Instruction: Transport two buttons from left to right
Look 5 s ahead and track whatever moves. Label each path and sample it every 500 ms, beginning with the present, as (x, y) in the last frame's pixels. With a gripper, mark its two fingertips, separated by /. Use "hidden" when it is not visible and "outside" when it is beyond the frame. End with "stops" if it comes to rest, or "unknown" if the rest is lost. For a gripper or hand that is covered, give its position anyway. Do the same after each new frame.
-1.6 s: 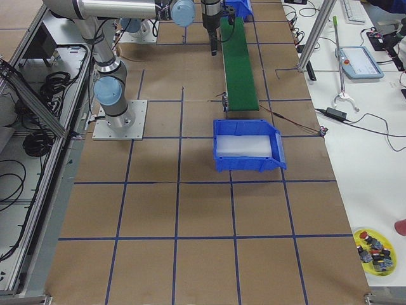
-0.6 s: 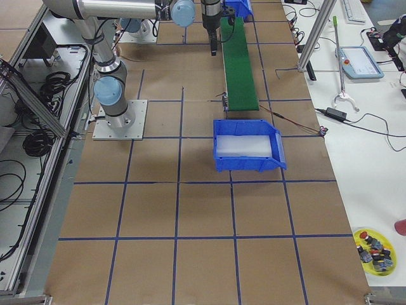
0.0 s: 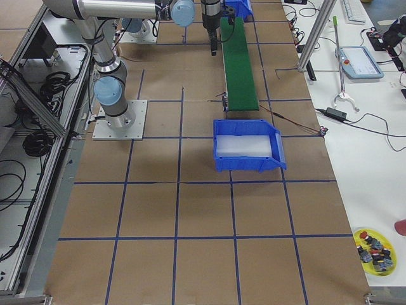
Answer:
robot's left gripper: outside outside outside outside outside (218, 1)/(218, 8) (216, 6)/(217, 12) (217, 6)/(218, 11) (220, 3)/(221, 6) outside outside

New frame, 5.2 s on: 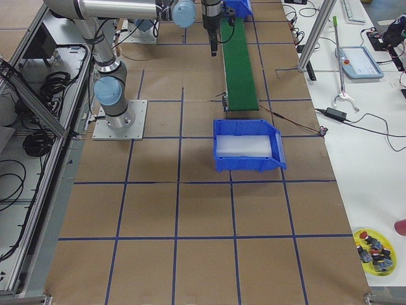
yellow-capped push button: hidden hidden hidden (235, 27) (235, 28) (236, 30) (236, 32) (236, 34) (236, 36) (237, 38) (237, 40)
robot's left gripper: outside outside/(231, 2) (230, 14)/(232, 18) (234, 26)/(235, 30) (234, 26)/(236, 30) (236, 13)/(239, 20) outside/(237, 7) outside outside outside outside/(230, 1)
robot's right gripper: (212, 44)/(214, 56) (212, 44)/(214, 56) (212, 44)/(213, 56) (212, 44)/(213, 56) (211, 44)/(213, 56) (211, 44)/(213, 56) (211, 44)/(213, 56) (211, 44)/(213, 57) (212, 46)/(214, 58) (220, 48)/(221, 60) (228, 47)/(231, 59)

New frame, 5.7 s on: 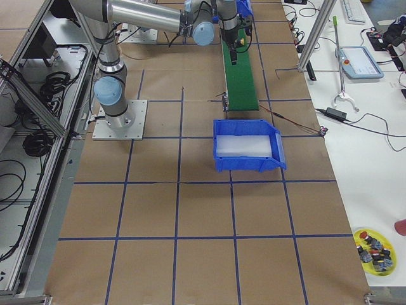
yellow-capped push button: (238, 43) (238, 45) (238, 47) (239, 49) (239, 51) (240, 54) (240, 56) (241, 59) (241, 61) (241, 64) (242, 66)
robot's left gripper: (231, 4)/(232, 11) (232, 5)/(232, 10) (233, 6)/(233, 8) (233, 1)/(234, 3) outside outside outside (236, 0)/(236, 3) (236, 11)/(236, 14) (236, 18)/(237, 21) (237, 19)/(237, 22)
robot's right gripper: (232, 52)/(234, 64) (234, 56)/(236, 68) (234, 58)/(236, 69) (234, 58)/(237, 70) (235, 58)/(237, 70) (235, 57)/(238, 69) (235, 58)/(237, 70) (238, 61)/(240, 73) stops

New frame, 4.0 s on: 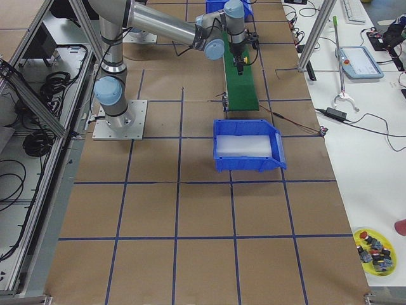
yellow-capped push button: (241, 61) (241, 64) (242, 66) (242, 69) (242, 71) (243, 74) (243, 77) (244, 79) (244, 82) (245, 84) (248, 85)
robot's left gripper: (236, 12)/(236, 14) (236, 18)/(237, 21) (237, 19)/(237, 22) (238, 8)/(239, 15) outside/(234, 2) outside outside stops
robot's right gripper: (239, 63)/(241, 74) (239, 62)/(241, 74) (239, 62)/(241, 74) (238, 63)/(240, 75) (238, 63)/(240, 75) (238, 66)/(240, 78) (238, 67)/(240, 79) (238, 72)/(240, 84) (240, 76)/(241, 87) (241, 80)/(242, 88) (243, 78)/(244, 83)

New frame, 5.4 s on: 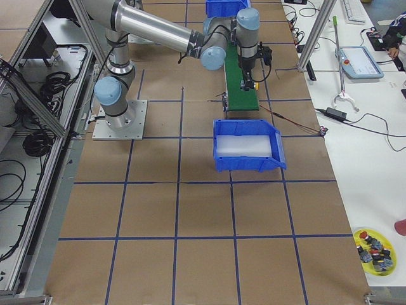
yellow-capped push button: (249, 86) (245, 111) (241, 137) (238, 142) (235, 145) stops
red-capped push button: hidden hidden (239, 46) (239, 48) (239, 50) (239, 53) (240, 55) hidden hidden hidden (242, 65)
robot's right gripper: (246, 84)/(247, 90) (247, 117)/(250, 124) (237, 136)/(240, 144) (229, 141)/(231, 148) (229, 144)/(231, 151) (231, 136)/(235, 151) (234, 122)/(238, 138) (231, 109)/(236, 126) (241, 89)/(244, 104) (240, 60)/(240, 73) (238, 51)/(238, 64)

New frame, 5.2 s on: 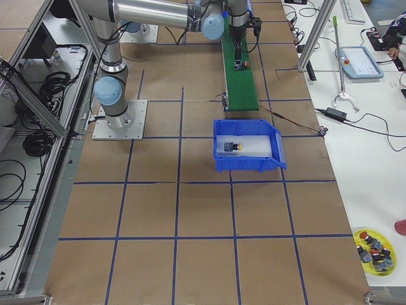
red-capped push button: (242, 65) (242, 67) (242, 70) (243, 72) (243, 75) (243, 78) (244, 80) (244, 82) (245, 83) (252, 88) (262, 93)
robot's right gripper: (238, 51)/(238, 64) (240, 54)/(240, 66) (242, 58)/(242, 70) (244, 62)/(244, 74) (244, 65)/(244, 77) (245, 68)/(245, 81) (245, 73)/(245, 85) (244, 77)/(244, 89) (243, 82)/(243, 88) (249, 79)/(250, 85) (261, 99)/(262, 106)

